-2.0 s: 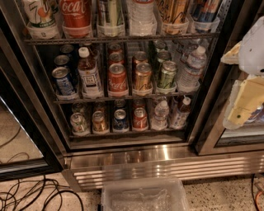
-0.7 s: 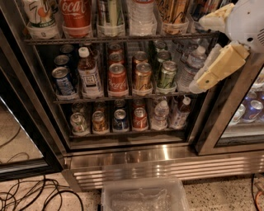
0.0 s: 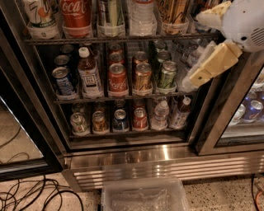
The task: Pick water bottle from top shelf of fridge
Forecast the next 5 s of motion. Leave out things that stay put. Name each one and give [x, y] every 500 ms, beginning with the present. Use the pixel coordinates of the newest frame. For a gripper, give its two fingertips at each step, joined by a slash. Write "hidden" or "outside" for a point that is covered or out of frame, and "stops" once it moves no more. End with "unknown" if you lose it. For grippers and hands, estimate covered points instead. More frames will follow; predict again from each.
robot gripper with yellow fingers: [184, 87]/[197, 17] [158, 74]/[181, 11] [132, 56]/[166, 0] [129, 49]/[167, 0] [122, 49]/[159, 0] [95, 50]/[150, 10] [82, 54]/[152, 19] [116, 67]/[192, 28] [129, 65]/[208, 25] [131, 55]/[211, 17] [132, 44]/[214, 9]

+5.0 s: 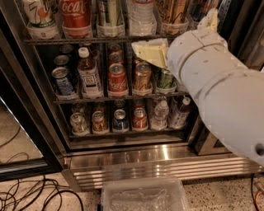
robot gripper with yellow fingers: [132, 44]/[214, 9] [127, 36]/[209, 5] [121, 27]/[203, 0] [101, 18]/[182, 0] [91, 16]/[173, 0] [96, 8]/[169, 0] [101, 0]/[165, 0] [107, 0]/[164, 0] [113, 0]/[163, 0] [114, 3]/[162, 0] [115, 6]/[161, 0]

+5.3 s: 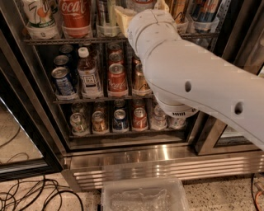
robot gripper with yellow fingers: [115, 8]/[161, 0] [118, 11]/[158, 4] [120, 14]/[158, 7] [122, 11]/[158, 4] [123, 7]/[159, 2] [124, 4]/[159, 0] [123, 2]/[158, 0] [124, 1]/[156, 0] stops

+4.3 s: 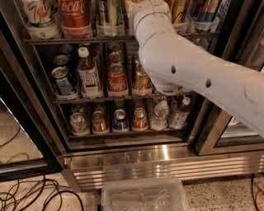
clear plastic water bottle: [142, 9] [142, 8] [141, 7] [140, 6] [142, 8] [145, 12] [143, 15] [141, 18] [141, 20] [133, 26] [129, 31]
robot gripper with yellow fingers: [126, 0]/[156, 0] [125, 0]/[156, 0] [125, 0]/[155, 0] [123, 0]/[151, 0] [127, 0]/[149, 0] [132, 5]/[146, 0] [128, 12]/[141, 3] [125, 17]/[138, 8] [125, 20]/[137, 11] [113, 30]/[123, 21] [107, 39]/[116, 29]

